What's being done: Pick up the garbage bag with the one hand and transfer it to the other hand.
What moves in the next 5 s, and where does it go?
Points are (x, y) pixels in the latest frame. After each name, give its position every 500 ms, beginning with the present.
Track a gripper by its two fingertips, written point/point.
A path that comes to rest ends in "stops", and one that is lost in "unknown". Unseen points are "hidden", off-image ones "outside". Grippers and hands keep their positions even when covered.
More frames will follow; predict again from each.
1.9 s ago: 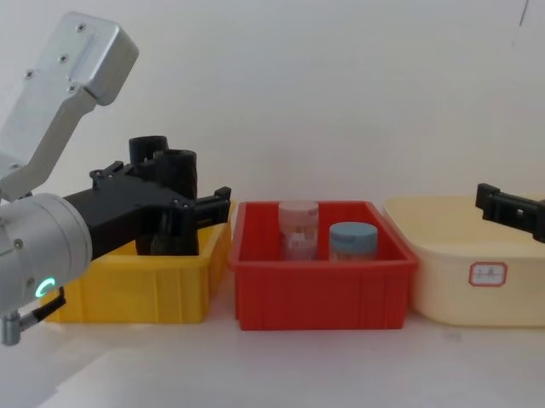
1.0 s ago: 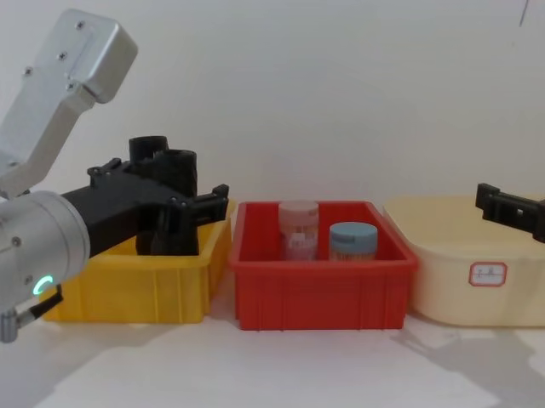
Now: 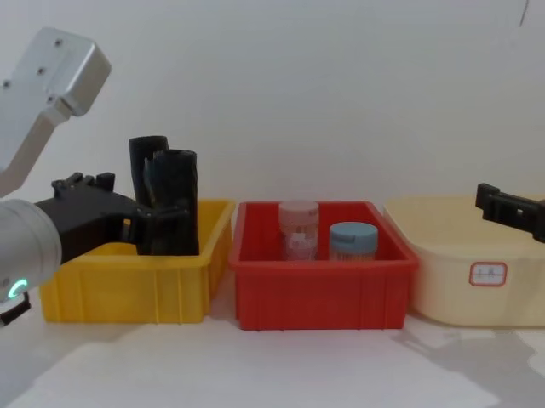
black garbage bag roll: (175, 226) (175, 226) (175, 226) (175, 226) (179, 202) (200, 138) (263, 97) (339, 103) (367, 115) (395, 127) (418, 137)
robot's left gripper: (115, 176)/(185, 204) (136, 179)/(203, 198) (152, 167)/(215, 181) (168, 172)/(210, 178) (177, 149)/(204, 152) (198, 74)/(221, 78) (269, 32)/(292, 36) (362, 38)/(385, 43) (421, 60)/(444, 67) (433, 69)/(456, 77) (436, 72)/(460, 80)
robot's right gripper: (478, 198)/outside (478, 198)/outside (478, 198)/outside (478, 198)/outside (478, 198)/outside (478, 198)/outside (478, 198)/outside (478, 198)/outside (478, 198)/outside (467, 191)/(543, 177) (414, 170)/(485, 156)

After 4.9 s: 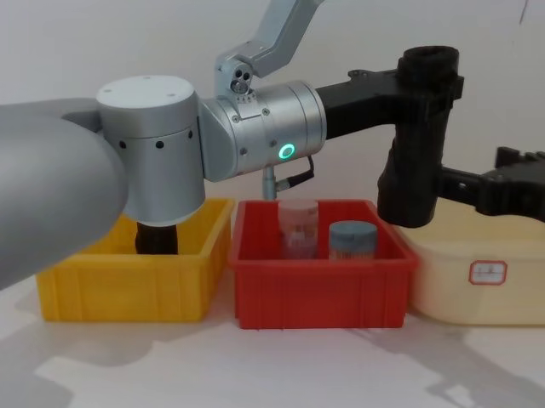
black garbage bag roll: (418, 137) (419, 138) (414, 135) (413, 134) (415, 136) (414, 138) (412, 139) (420, 136) (438, 129) (456, 122) (520, 113)
robot's left gripper: (436, 72)/(459, 80) (437, 73)/(460, 81) (437, 73)/(461, 81) (437, 73)/(461, 81) (438, 74)/(461, 82) (437, 73)/(461, 81) (437, 73)/(461, 81) (437, 73)/(461, 81) (437, 73)/(462, 81) (424, 68)/(478, 87) (419, 67)/(483, 89)
robot's right gripper: (422, 173)/(493, 158) (385, 167)/(452, 153) (366, 169)/(430, 156) (361, 164)/(425, 153) (375, 163)/(439, 153) (368, 165)/(430, 155) (356, 168)/(417, 158) (365, 178)/(409, 172) (378, 175)/(412, 171) (404, 162)/(439, 160) (477, 146)/(513, 145)

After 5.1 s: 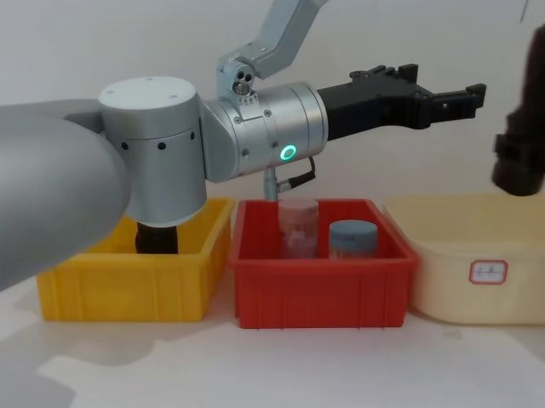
black garbage bag roll: (536, 110) (540, 231) (539, 247) (538, 262) stops
robot's left gripper: (419, 67)/(483, 89) (410, 66)/(474, 87) (347, 61)/(411, 78) (267, 47)/(333, 62) (224, 19)/(291, 37) (208, 3)/(276, 22) outside/(272, 17) stops
robot's right gripper: (495, 144)/(532, 144) outside outside (461, 83)/(529, 70) (369, 130)/(431, 114) (327, 179)/(388, 158) (326, 212)/(385, 189) (324, 231)/(380, 208) (329, 239)/(383, 216) (333, 248)/(387, 225) (333, 249)/(382, 228)

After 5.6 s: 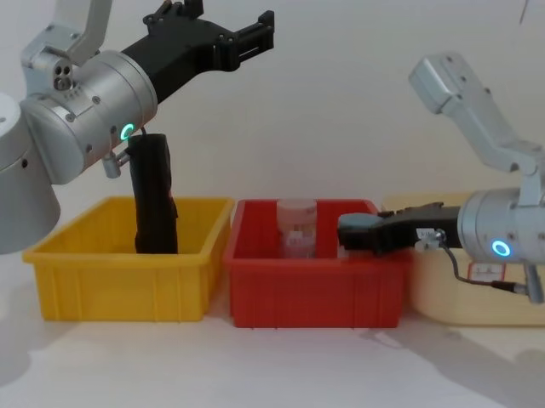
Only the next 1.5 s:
toothpick jar with blue lid: (359, 253) (365, 217) (410, 164) (498, 195)
robot's right gripper: (341, 238)/(378, 223) (348, 201)/(386, 187) (391, 147)/(431, 136) (478, 120)/(525, 110)

